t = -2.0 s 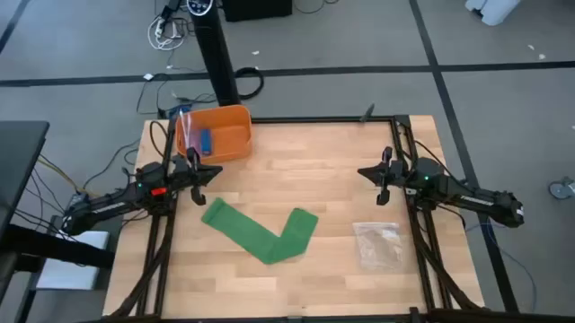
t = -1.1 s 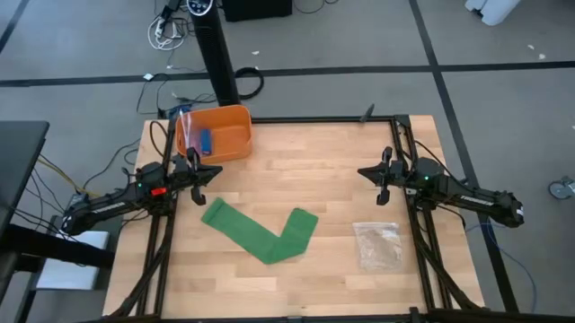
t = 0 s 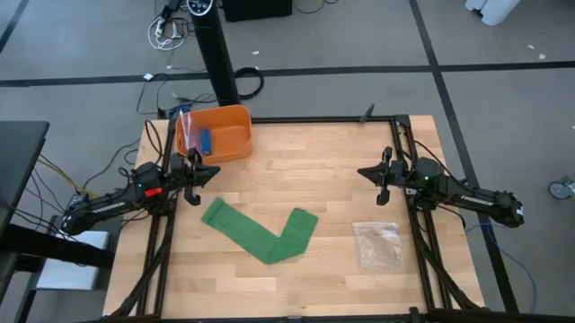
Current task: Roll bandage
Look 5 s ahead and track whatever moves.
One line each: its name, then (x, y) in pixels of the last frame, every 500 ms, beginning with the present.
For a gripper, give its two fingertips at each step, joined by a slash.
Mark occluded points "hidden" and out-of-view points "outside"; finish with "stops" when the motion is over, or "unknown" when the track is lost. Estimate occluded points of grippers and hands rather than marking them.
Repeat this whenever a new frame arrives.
robot's left gripper: (221, 170)/(221, 170) (233, 183)/(232, 188) (248, 191)/(247, 196) (285, 201)/(285, 207) (294, 205)/(294, 213) (298, 200)/(298, 208) (296, 203)/(296, 209) (297, 206)/(297, 210) (300, 212)/(300, 212) (314, 223)/(314, 223) (318, 260)/(318, 260)

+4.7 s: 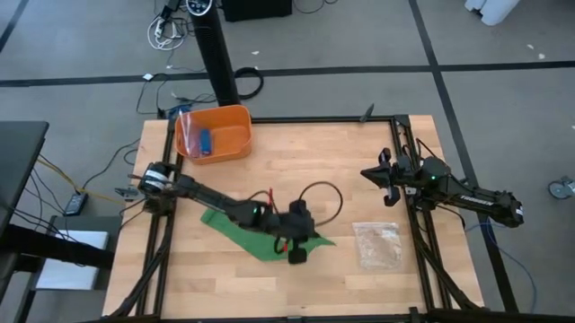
robot's left gripper: (319, 237)/(319, 237) (317, 274)/(317, 274) (322, 284)/(322, 286) (323, 276)/(325, 285) (312, 275)/(314, 284) (306, 286)/(306, 289) (306, 277)/(306, 278) (312, 283)/(312, 284) (318, 286)/(319, 286) (333, 293)/(333, 294) (319, 284)/(319, 284)
robot's right gripper: (361, 172)/(361, 172) (361, 176)/(361, 176) (360, 177)/(360, 177) (360, 178)/(360, 178) (366, 205)/(365, 205) (368, 226)/(368, 226) (350, 224)/(350, 224) stops

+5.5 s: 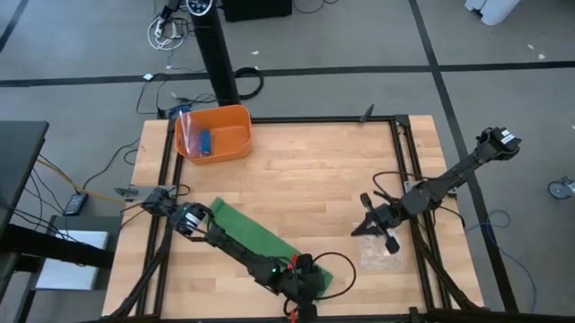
robot's left gripper: (324, 288)/(324, 288) (329, 288)/(329, 288) (317, 278)/(317, 279) (321, 287)/(322, 287) (330, 290)/(330, 290) (309, 282)/(309, 283) (309, 283)/(309, 283) (309, 276)/(309, 276) stops
robot's right gripper: (352, 236)/(352, 236) (353, 264)/(351, 259) (344, 270)/(343, 268) (344, 269)/(343, 268) (342, 277)/(340, 274) (321, 274)/(320, 271) (316, 275)/(316, 275) (323, 281)/(323, 280) (336, 293)/(336, 293) (312, 271)/(312, 270) (325, 281)/(325, 281)

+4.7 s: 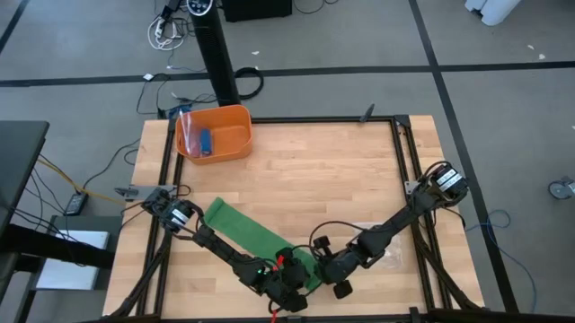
robot's right gripper: (315, 273)/(315, 273) (332, 288)/(332, 288) (323, 282)/(323, 282) (313, 269)/(313, 269) (313, 271)/(313, 271) (318, 272)/(318, 272) (329, 281)/(329, 281) (332, 286)/(331, 284) (322, 278)/(321, 272) (323, 269)/(322, 261) (322, 267)/(321, 265)

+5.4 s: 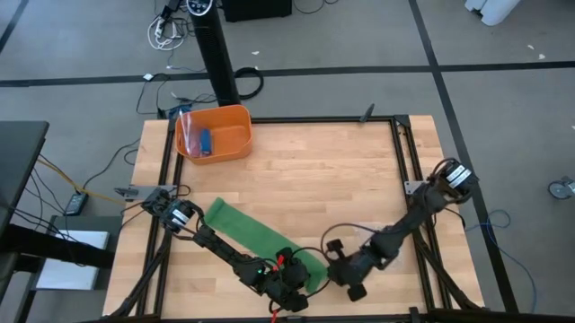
robot's right gripper: (329, 277)/(329, 277) (339, 277)/(338, 276) (344, 284)/(343, 284) (325, 284)/(323, 279) (323, 278)/(321, 274) (324, 280)/(324, 280) (321, 283)/(319, 277) (323, 281)/(321, 277) (322, 281)/(319, 274) (323, 277)/(322, 274) (328, 282)/(327, 282)

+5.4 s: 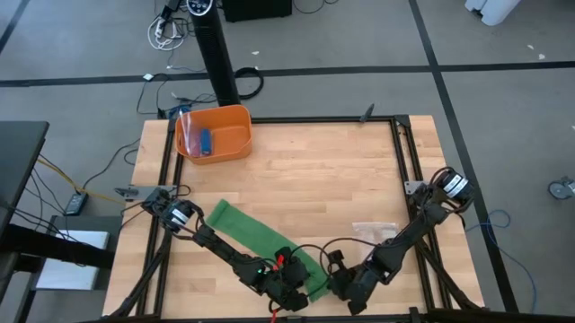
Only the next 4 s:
robot's left gripper: (309, 274)/(309, 274) (308, 274)/(308, 274) (310, 273)/(310, 273) (324, 285)/(324, 285) (327, 291)/(327, 291) stops

